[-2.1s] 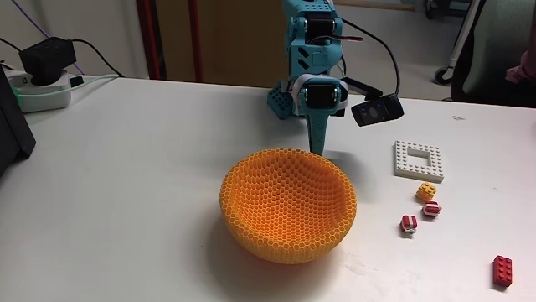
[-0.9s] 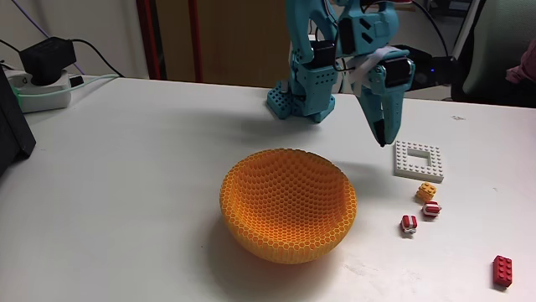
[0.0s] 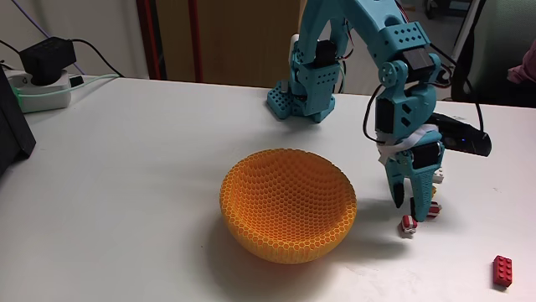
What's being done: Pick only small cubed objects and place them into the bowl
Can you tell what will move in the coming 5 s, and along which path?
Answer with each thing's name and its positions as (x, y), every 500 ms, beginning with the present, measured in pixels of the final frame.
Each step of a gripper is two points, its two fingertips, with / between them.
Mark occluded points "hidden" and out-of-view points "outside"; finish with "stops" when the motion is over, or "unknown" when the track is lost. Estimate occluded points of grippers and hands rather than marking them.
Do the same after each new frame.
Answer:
red and white cube: (409, 224) (411, 226) (413, 228) (382, 190) (328, 185) (290, 215) stops
teal gripper: (398, 207)/(418, 221) (403, 216)/(419, 227) (407, 224)/(420, 232) (379, 187)/(389, 193) (346, 165)/(358, 169) (356, 175)/(373, 179) (424, 187)/(446, 193) (419, 193)/(443, 201) (407, 188)/(429, 196) (415, 185)/(435, 192) (420, 184)/(436, 190)

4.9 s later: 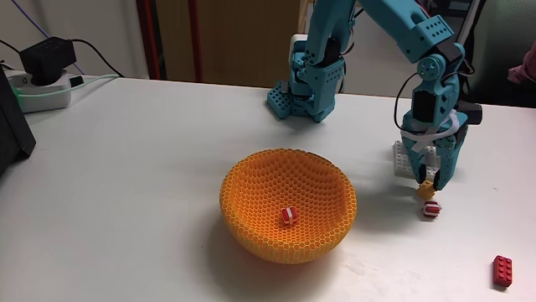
yellow cube brick: (426, 190) (416, 183) (391, 164) (310, 190) (283, 209) (278, 213) stops
red and white cube: (431, 209) (431, 209) (431, 209) (431, 209) (431, 209) (431, 209) (431, 209) (431, 209) (430, 201) (385, 207) (313, 223)
teal gripper: (420, 184)/(436, 190) (411, 177)/(426, 182) (386, 157)/(403, 160) (329, 177)/(345, 186) (399, 171)/(427, 178) (416, 182)/(443, 190) (419, 198)/(444, 208) (422, 207)/(443, 217) (424, 196)/(440, 206) (383, 189)/(395, 199) (312, 185)/(321, 194)

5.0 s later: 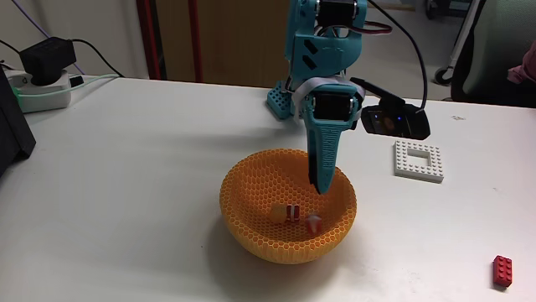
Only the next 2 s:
red and white cube: (313, 223) (281, 226) stops
teal gripper: (312, 185)/(321, 194) (321, 167)/(327, 168) (314, 143)/(317, 142) (310, 147)/(313, 147) (306, 150)/(309, 152)

